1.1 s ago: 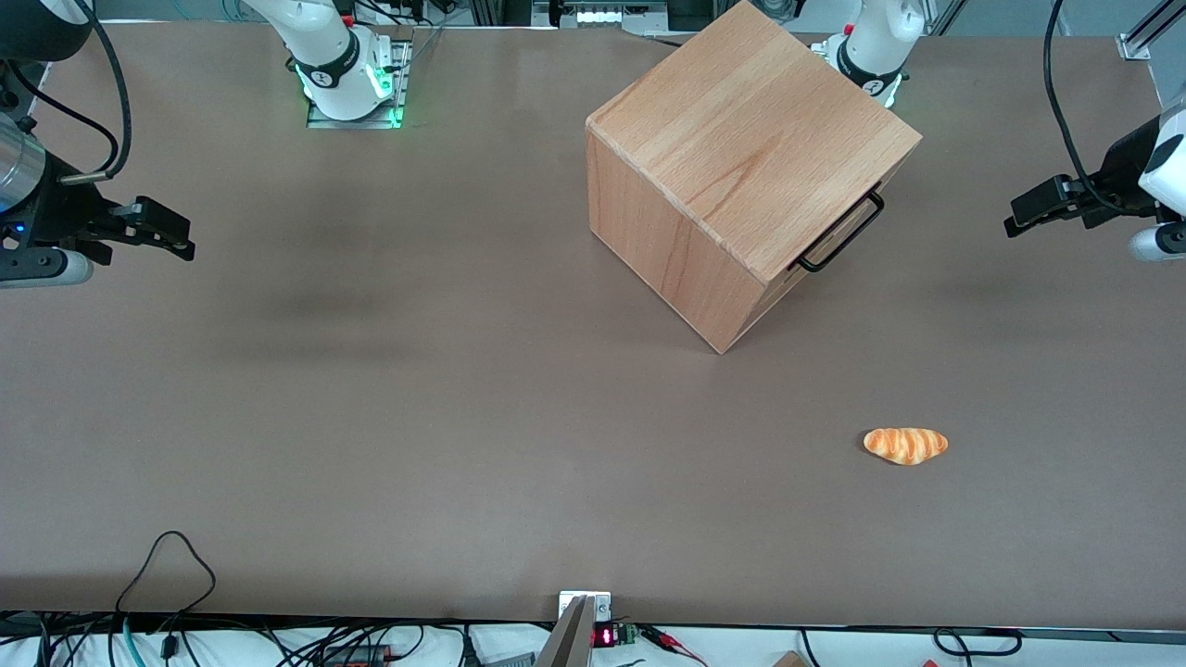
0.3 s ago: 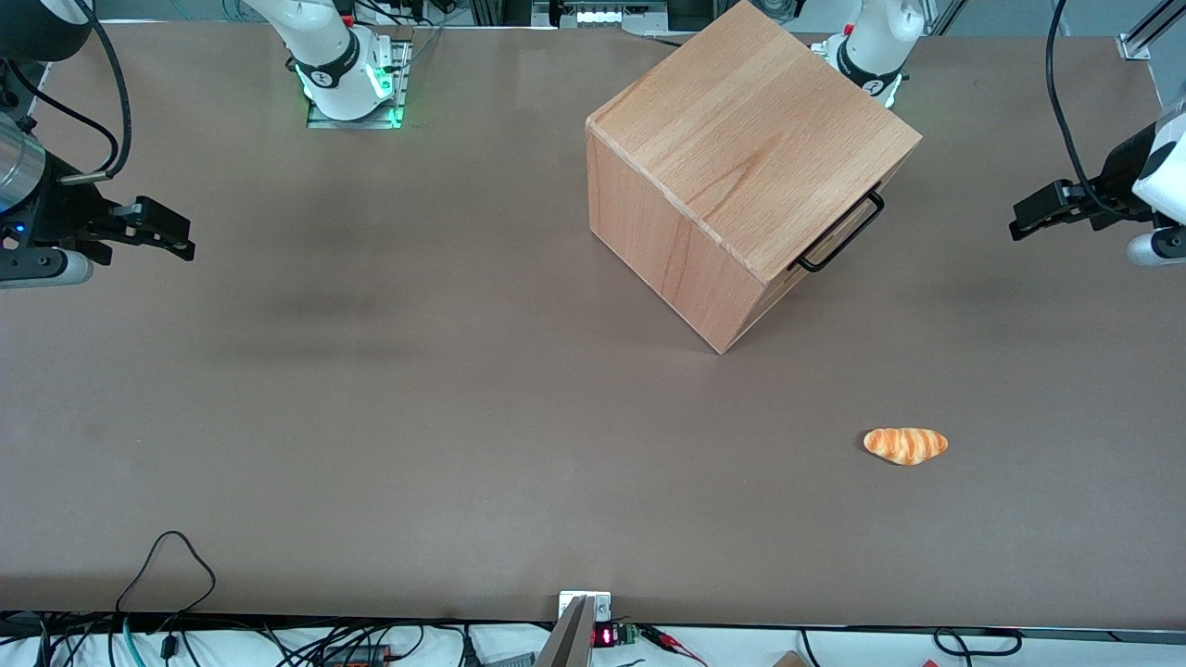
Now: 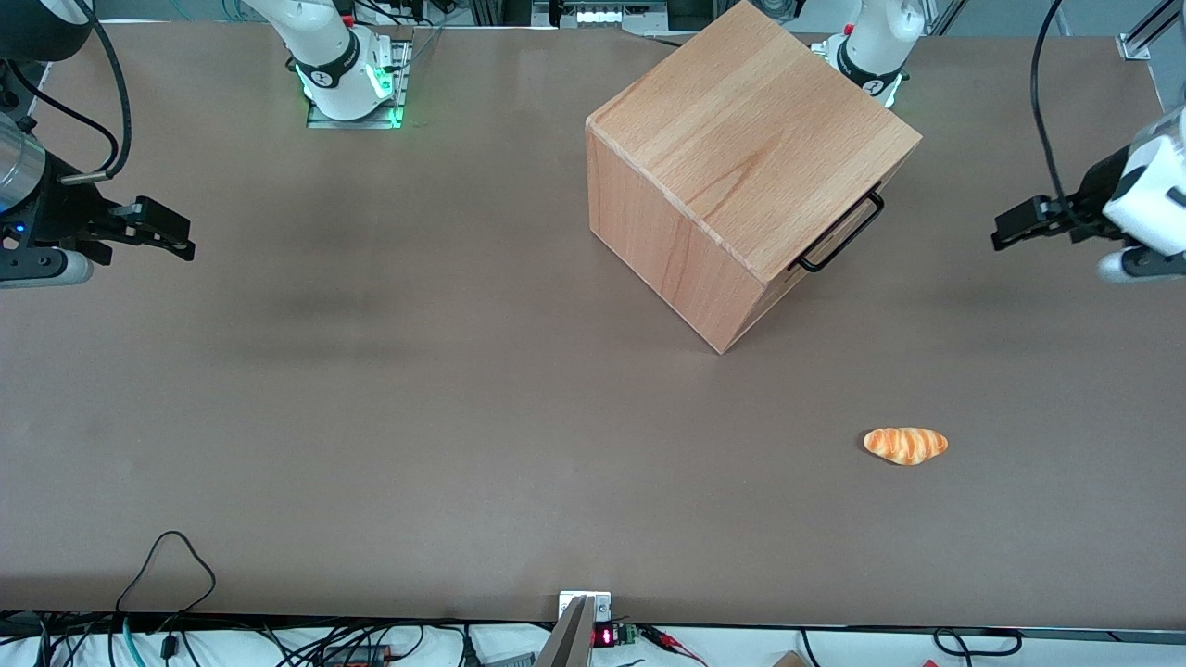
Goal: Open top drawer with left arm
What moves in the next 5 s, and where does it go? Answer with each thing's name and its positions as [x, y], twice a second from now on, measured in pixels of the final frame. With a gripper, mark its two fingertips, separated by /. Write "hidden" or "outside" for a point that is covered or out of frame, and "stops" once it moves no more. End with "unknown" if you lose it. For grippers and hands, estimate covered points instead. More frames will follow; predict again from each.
wooden top drawer with black handle: [756, 178] [756, 178] [756, 178] [756, 178] [756, 178] [756, 178] [756, 178] [756, 178] [764, 184] [773, 192] [834, 243]
gripper: [999, 240]/[1071, 233] [951, 254]/[1015, 264] [898, 247]/[955, 267] [873, 241]/[922, 272] [863, 233]/[905, 273] [852, 228]/[891, 270] [846, 229]/[883, 270] [844, 233]/[881, 274] [841, 239]/[878, 279] [846, 253]/[886, 292] [915, 306]/[966, 337]

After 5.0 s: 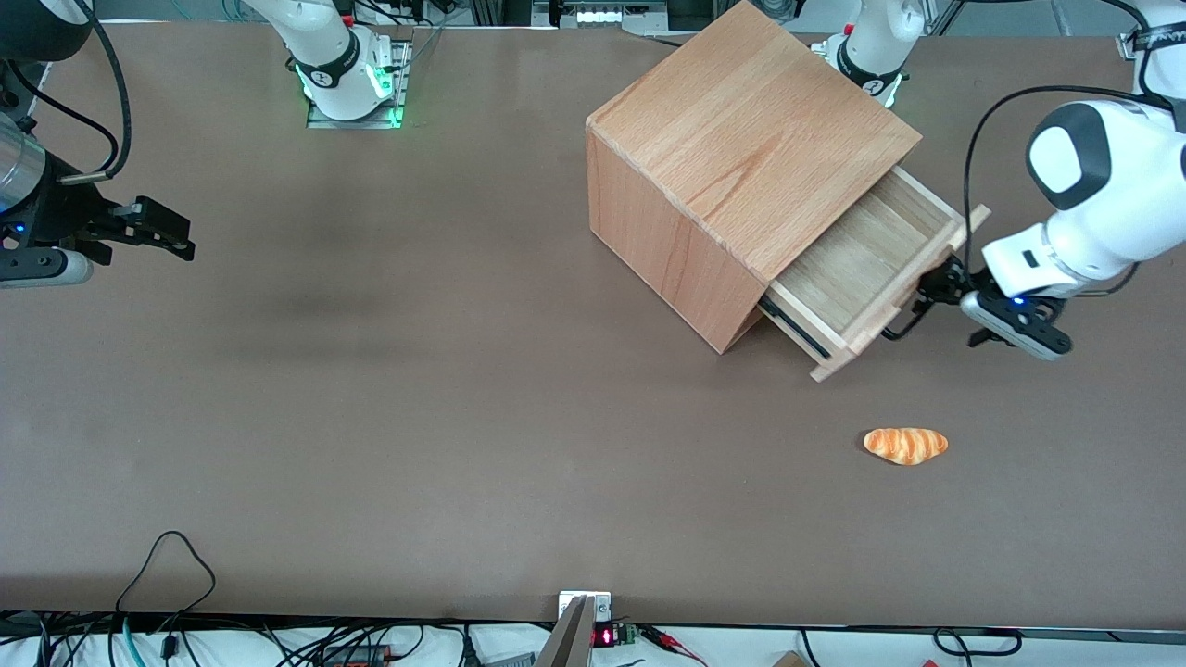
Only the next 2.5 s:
wooden top drawer with black handle: [836, 245] [881, 282] stops
gripper: [916, 307]/[967, 338] [971, 338]/[1029, 365] [979, 339]/[1038, 361] [1017, 328]/[1083, 346] [1025, 244]/[1095, 251] [1034, 207]/[1105, 210]

